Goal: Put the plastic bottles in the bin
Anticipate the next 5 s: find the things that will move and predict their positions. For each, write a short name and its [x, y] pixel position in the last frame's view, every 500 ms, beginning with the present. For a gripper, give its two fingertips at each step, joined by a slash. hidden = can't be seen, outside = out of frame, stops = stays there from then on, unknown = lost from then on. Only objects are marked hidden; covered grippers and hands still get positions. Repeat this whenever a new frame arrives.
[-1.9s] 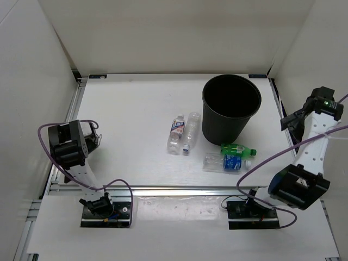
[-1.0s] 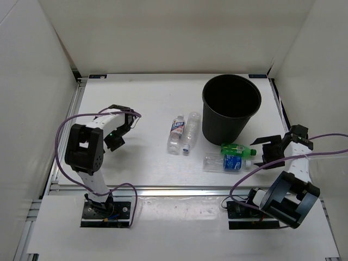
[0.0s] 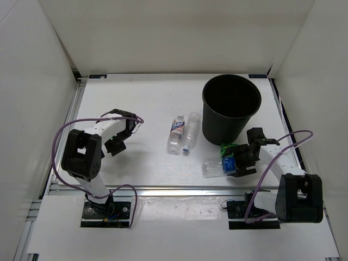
clear bottle with blue label: [225, 166] [232, 153] [239, 104] [229, 99] [217, 114] [218, 116] [218, 117] [218, 115] [219, 117] hidden [234, 116]
green bottle: [238, 151] [238, 151] [238, 151] [238, 151] [238, 151] [238, 151] [239, 151] [252, 132] [229, 114] hidden hidden
robot's left gripper: [96, 160]/[111, 155] [95, 159]/[111, 153] [104, 147]/[122, 139] [111, 144]/[130, 138] [111, 145]/[130, 139] [112, 145]/[130, 139] [112, 146]/[130, 140] [113, 142]/[132, 136] [136, 134]/[155, 129] [162, 125]/[178, 121] [168, 136]/[184, 134]
robot's right gripper: [223, 158]/[228, 174] [229, 149]/[233, 162] [246, 82]/[253, 96] [253, 86]/[266, 104] [251, 142]/[251, 163] [246, 141]/[245, 159] [238, 146]/[239, 158] [258, 122]/[262, 136] [251, 71]/[261, 89] [254, 74]/[266, 92] [255, 80]/[266, 97]

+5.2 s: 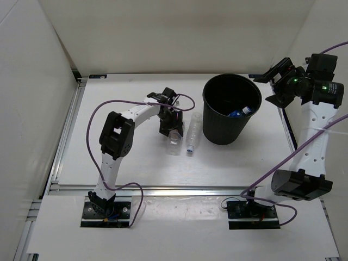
clear bottle with blue, white and orange label: [175, 135] [180, 91] [215, 66] [233, 100] [225, 103] stops
clear unlabeled bottle: [194, 133] [188, 132] [176, 130] [166, 128] [164, 128] [172, 129] [183, 131] [185, 133] [183, 133] [186, 108] [195, 38]
robot's left gripper: [170, 137]/[182, 135] [164, 91]/[176, 86] [213, 74]/[222, 71] [184, 68]/[197, 65] [150, 116]/[166, 112] [150, 124]/[166, 121] [159, 120]/[174, 115] [174, 122]/[187, 117] [175, 133]/[188, 127] [183, 114]/[189, 109] [192, 38]/[197, 36]
robot's right gripper: [255, 80]/[266, 97] [250, 91]/[260, 108] [251, 94]/[262, 111] [250, 95]/[260, 112] [248, 95]/[257, 111] [247, 92]/[256, 109] [246, 92]/[255, 109] [246, 94]/[255, 111] [246, 95]/[255, 112] [247, 96]/[256, 113] [251, 100]/[261, 117]

